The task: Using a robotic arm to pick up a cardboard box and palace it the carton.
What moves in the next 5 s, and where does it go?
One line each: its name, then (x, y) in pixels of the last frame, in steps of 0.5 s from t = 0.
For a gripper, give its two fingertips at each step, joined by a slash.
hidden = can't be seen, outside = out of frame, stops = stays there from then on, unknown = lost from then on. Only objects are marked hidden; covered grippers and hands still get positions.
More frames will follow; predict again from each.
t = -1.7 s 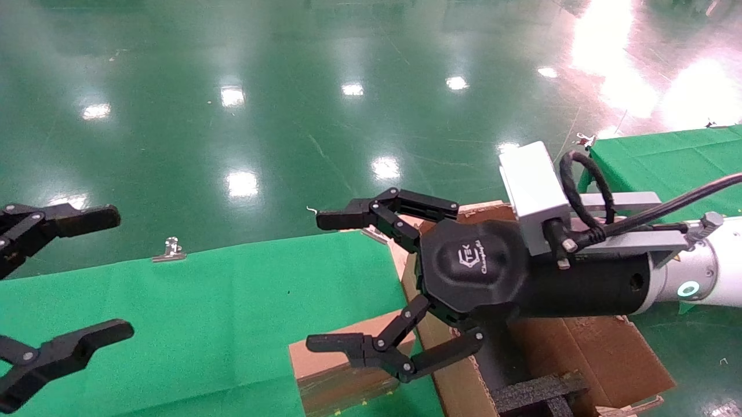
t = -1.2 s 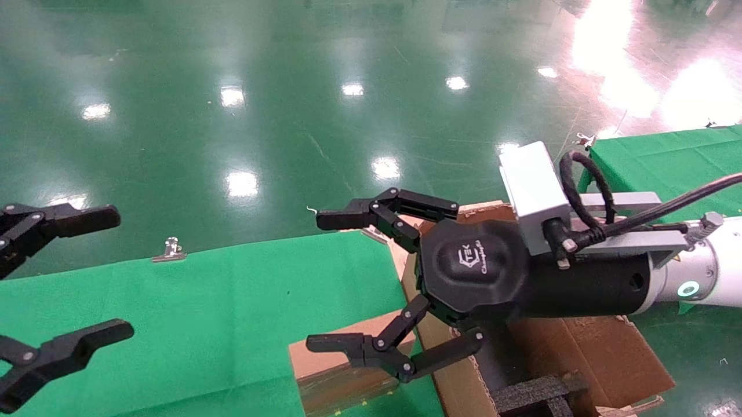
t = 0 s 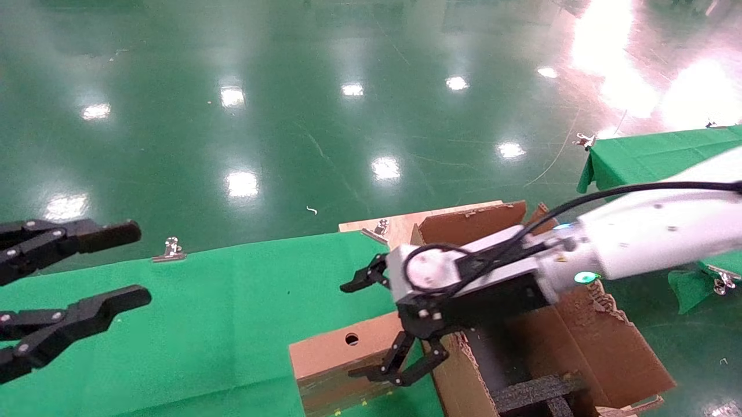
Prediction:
small cardboard box: (351, 364) (351, 364) (351, 364) (351, 364) (351, 364) (348, 316) (376, 226) (465, 200) (570, 264) (582, 282) (576, 279)
robot's left gripper: (48, 317)/(38, 243) (57, 290)/(53, 260) (58, 278)/(57, 271) (58, 284)/(55, 265) (52, 308)/(43, 248) (38, 332)/(27, 236) (32, 340)/(20, 232) stops
robot's right gripper: (351, 369)/(343, 300) (365, 372)/(349, 317) (381, 370)/(358, 320) (380, 368)/(359, 322) (374, 362)/(360, 331) (366, 328)/(359, 311) (379, 219)/(375, 202) (478, 189)/(477, 173) (586, 254)/(585, 239) (607, 281)/(607, 266) (593, 271)/(601, 262)

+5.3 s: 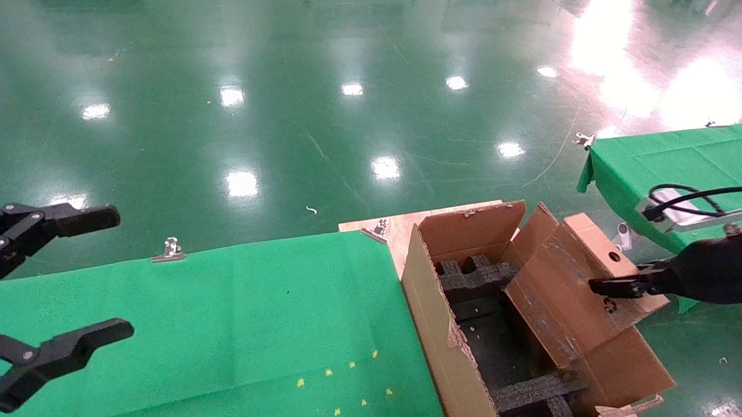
small cardboard box: (582, 290) (578, 296) (574, 302) (567, 310) (556, 319) (550, 329) (544, 338) (545, 339) (546, 339) (532, 345) (532, 345)
robot's right gripper: (595, 279)/(606, 273) (595, 284)/(606, 279) (591, 292)/(604, 289) (580, 305)/(591, 302) (565, 316)/(576, 314) (552, 330)/(563, 328) (546, 342)/(556, 339) (545, 344)/(556, 341) (540, 338)/(560, 332) (527, 298)/(559, 289) (476, 233)/(510, 223)

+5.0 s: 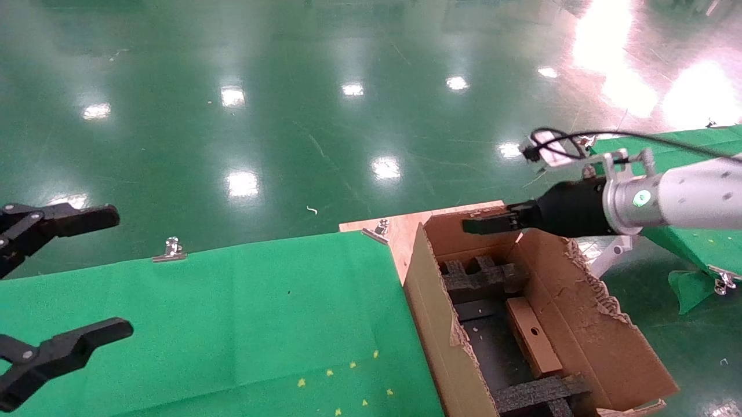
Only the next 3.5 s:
robot's right gripper: (476, 233)/(510, 223) (435, 221)/(466, 209) (409, 233)/(437, 214) (363, 258)/(386, 224) (329, 286)/(345, 232) (311, 318)/(319, 236) (312, 339)/(315, 238) (311, 337)/(315, 238)

